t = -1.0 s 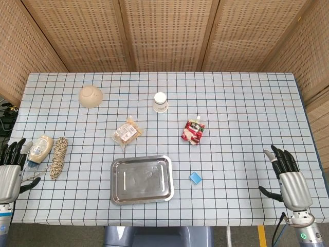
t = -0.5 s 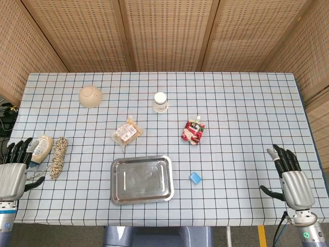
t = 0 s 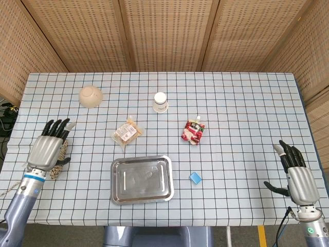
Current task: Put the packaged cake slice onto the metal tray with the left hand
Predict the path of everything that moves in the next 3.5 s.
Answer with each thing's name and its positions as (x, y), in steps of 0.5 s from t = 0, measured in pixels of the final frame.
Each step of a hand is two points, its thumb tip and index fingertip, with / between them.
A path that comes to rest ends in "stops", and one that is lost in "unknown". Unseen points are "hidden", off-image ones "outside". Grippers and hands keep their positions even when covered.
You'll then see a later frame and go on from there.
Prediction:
packaged cake slice: (127, 133) (127, 133) (127, 133) (127, 133) (127, 131) (141, 154) (145, 180) (145, 186)
left robot hand: (69, 159)/(75, 123) (106, 143)/(122, 113) (117, 148)/(135, 122) (123, 144)/(139, 120) (124, 142)/(136, 123) (137, 162)/(150, 149) (141, 183)/(155, 171) (135, 181)/(152, 163)
right robot hand: (265, 182)/(273, 145) (270, 178)/(282, 141) (278, 176)/(292, 139) (281, 175)/(296, 138) stops

